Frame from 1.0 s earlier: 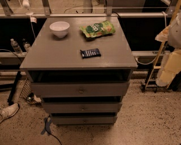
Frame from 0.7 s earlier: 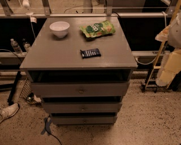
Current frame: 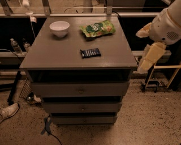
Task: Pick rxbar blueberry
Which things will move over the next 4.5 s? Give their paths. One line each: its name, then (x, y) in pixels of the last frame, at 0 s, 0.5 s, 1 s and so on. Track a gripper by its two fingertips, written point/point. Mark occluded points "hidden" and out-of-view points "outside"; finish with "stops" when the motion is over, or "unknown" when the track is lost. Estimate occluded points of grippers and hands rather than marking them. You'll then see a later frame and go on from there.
robot gripper: (141, 72)/(137, 35) (126, 65)/(124, 33) (116, 61)/(117, 32) (110, 59)/(110, 33) (104, 58)/(103, 33) (99, 58)/(96, 34) (95, 59)/(92, 38) (93, 59)/(90, 44) (92, 57)/(91, 48) (93, 54)/(92, 45)

